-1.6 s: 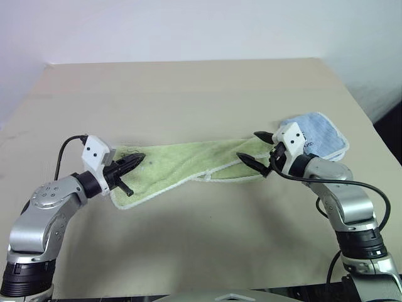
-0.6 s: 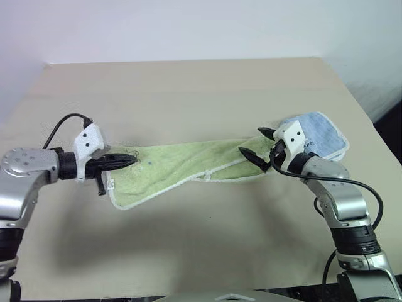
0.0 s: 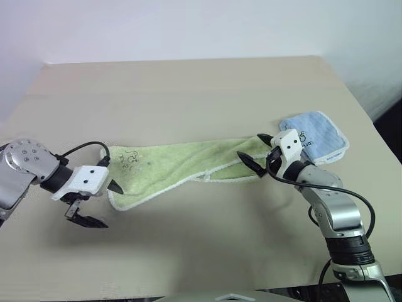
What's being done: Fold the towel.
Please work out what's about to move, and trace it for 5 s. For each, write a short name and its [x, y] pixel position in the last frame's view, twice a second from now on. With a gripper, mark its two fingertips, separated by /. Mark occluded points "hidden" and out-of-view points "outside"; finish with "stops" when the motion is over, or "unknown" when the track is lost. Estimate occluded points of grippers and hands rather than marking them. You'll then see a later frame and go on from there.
green towel with white trim: [185, 167] [184, 167] [185, 165] [189, 163] [192, 162] [194, 159] [192, 147] [208, 110] [208, 140] [203, 139] [203, 136]
left gripper: [124, 193]/[109, 226] [123, 197]/[116, 214] [121, 193]/[121, 197] [123, 187]/[123, 191] [125, 181]/[125, 185] [126, 166]/[126, 169] [123, 111]/[124, 113] [110, 89]/[111, 92] [111, 138]/[112, 140] [113, 131]/[114, 134] [122, 119]/[130, 125]
right gripper: [257, 135]/[237, 151] [256, 133]/[235, 150] [261, 126]/[241, 145] [263, 129]/[250, 147] [265, 132]/[258, 148] [269, 131]/[268, 144] [282, 111]/[281, 114] [312, 93]/[310, 97] [299, 149]/[297, 153] [292, 132]/[290, 136] [287, 119]/[282, 128]

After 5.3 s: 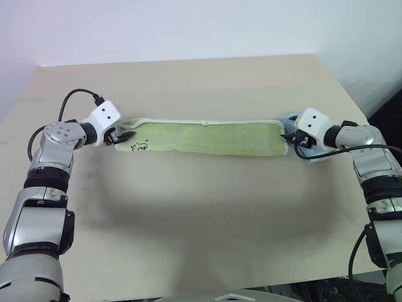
green towel with white trim: [203, 137] [202, 136] [202, 136] [202, 136] [200, 135] [205, 132] [194, 132] [185, 134] stops
left gripper: [119, 121]/[136, 133] [100, 92]/[124, 108] [128, 93]/[149, 113] [146, 103]/[165, 125] [150, 104]/[168, 126] [150, 104]/[168, 126] [153, 105]/[172, 125] [153, 108]/[173, 126] [146, 116]/[168, 128] [134, 136]/[157, 136] [134, 145]/[145, 136]
right gripper: [289, 118]/[280, 135] [308, 111]/[289, 132] [271, 155]/[264, 151] [275, 157]/[266, 140] [271, 149]/[267, 141] [278, 126]/[274, 120] [239, 126]/[236, 126] [212, 129]/[209, 133] [223, 114]/[215, 122] [217, 128]/[214, 132] [221, 112]/[220, 114]

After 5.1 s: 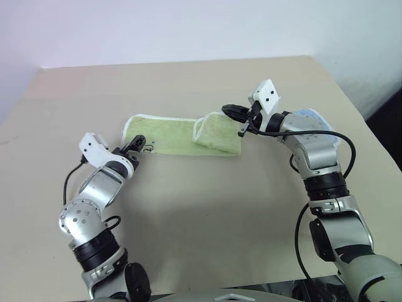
left gripper: [134, 146]/[143, 135] [144, 145]/[150, 128] [136, 132]/[137, 128] [149, 128]/[155, 129] [174, 127]/[186, 134] [179, 118]/[198, 130] [165, 122]/[174, 127] [165, 137]/[168, 137] [142, 120]/[146, 112] [162, 144]/[169, 131] [173, 151]/[179, 140]
right gripper: [223, 106]/[222, 109] [225, 106]/[224, 108] [230, 115]/[229, 117] [234, 117]/[232, 119] [237, 117]/[236, 120] [230, 118]/[228, 120] [197, 120]/[196, 122] [199, 137]/[197, 140] [216, 120]/[215, 122] [221, 118]/[219, 120] [221, 118]/[220, 120]

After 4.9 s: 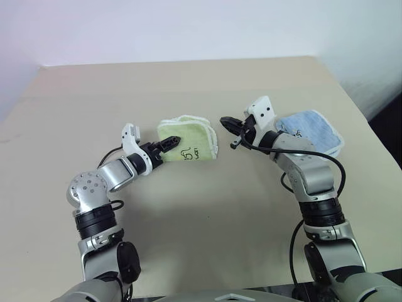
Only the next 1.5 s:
green towel with white trim: [188, 139] [187, 139] [144, 122] [67, 140]
left gripper: [173, 151]/[180, 138] [171, 149]/[173, 145] [134, 133]/[134, 129] [65, 158]/[65, 154]

